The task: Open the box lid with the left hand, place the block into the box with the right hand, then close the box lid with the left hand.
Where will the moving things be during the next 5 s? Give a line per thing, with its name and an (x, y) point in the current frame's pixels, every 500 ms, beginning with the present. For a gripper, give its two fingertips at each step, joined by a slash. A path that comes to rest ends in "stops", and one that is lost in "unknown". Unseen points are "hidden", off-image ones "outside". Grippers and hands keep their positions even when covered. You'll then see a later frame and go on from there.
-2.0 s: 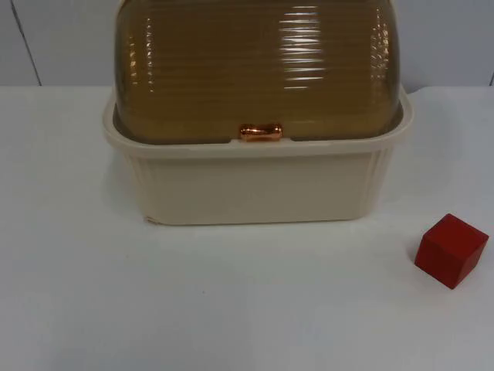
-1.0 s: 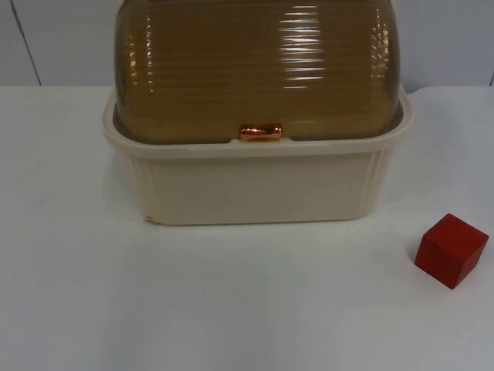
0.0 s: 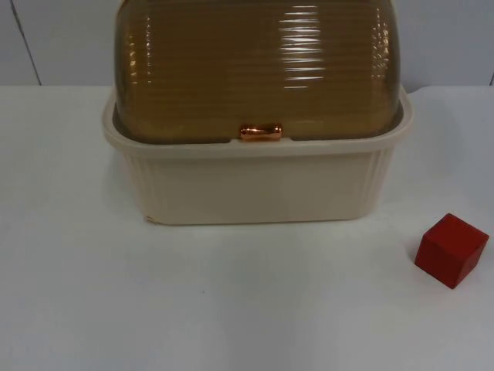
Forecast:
robot's left gripper: outside outside outside/(254, 99) (246, 92)/(257, 186) (269, 143)/(274, 204) (263, 162)/(263, 162) (268, 158)/(268, 158) (274, 147)/(274, 147) (269, 142)/(269, 142) (279, 152)/(279, 152) (267, 146)/(267, 147)

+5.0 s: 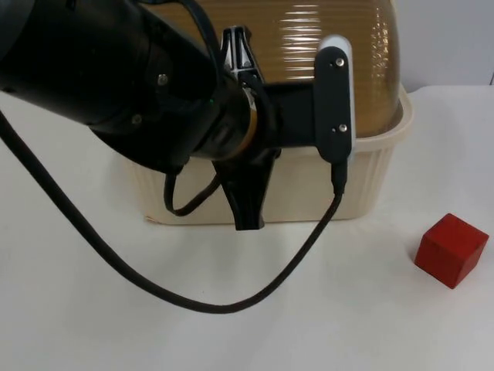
cream box with amber hinged lid: (258, 108) (258, 108) (258, 108) (260, 104) (262, 102) (248, 105) (227, 110) stops
robot's left gripper: (267, 146)/(267, 147) (270, 157)/(270, 157) (263, 150)/(263, 150) (250, 122)/(250, 122) (255, 71)/(255, 71) outside (234, 13)/(234, 13) outside outside outside outside

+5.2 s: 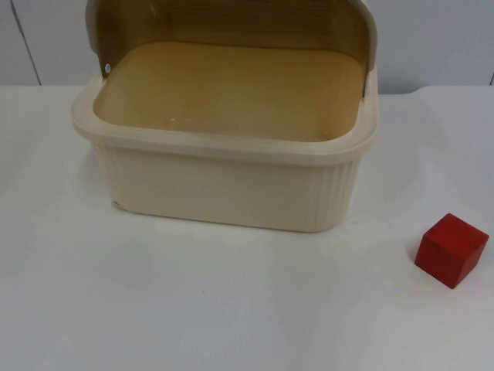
red cube block: (452, 250) (452, 250) (452, 250) (452, 250) (452, 249) (454, 231) (465, 167) (468, 39) (362, 12) (311, 66) (276, 81)
robot's right gripper: outside outside outside (461, 245)/outside (453, 278)/outside (456, 265)/(482, 249) (473, 180)/outside outside (359, 9)/outside (302, 98)/(338, 78) (258, 107)/(292, 92)

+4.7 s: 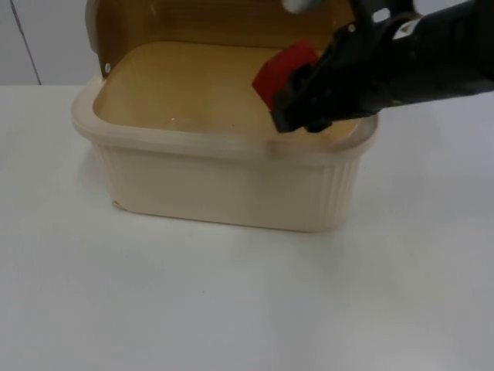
red cube block: (290, 79) (267, 82) (213, 142) (205, 141) stops
robot's right gripper: (281, 104)/(315, 86) (257, 104)/(291, 92) (241, 111)/(303, 88) (229, 130)/(289, 105) (320, 68)/(392, 50) outside outside outside outside stops

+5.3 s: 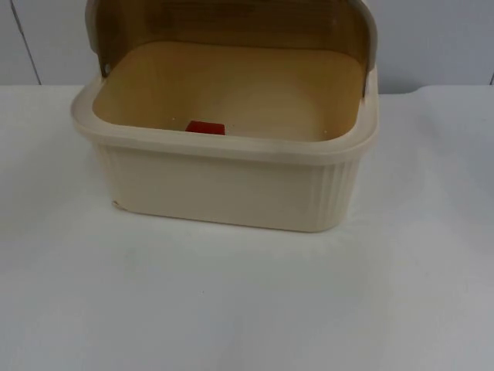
robot's left gripper: outside outside outside (229, 10)/(229, 10) (240, 63)/(240, 63) (224, 112)/(224, 112) outside outside outside outside outside

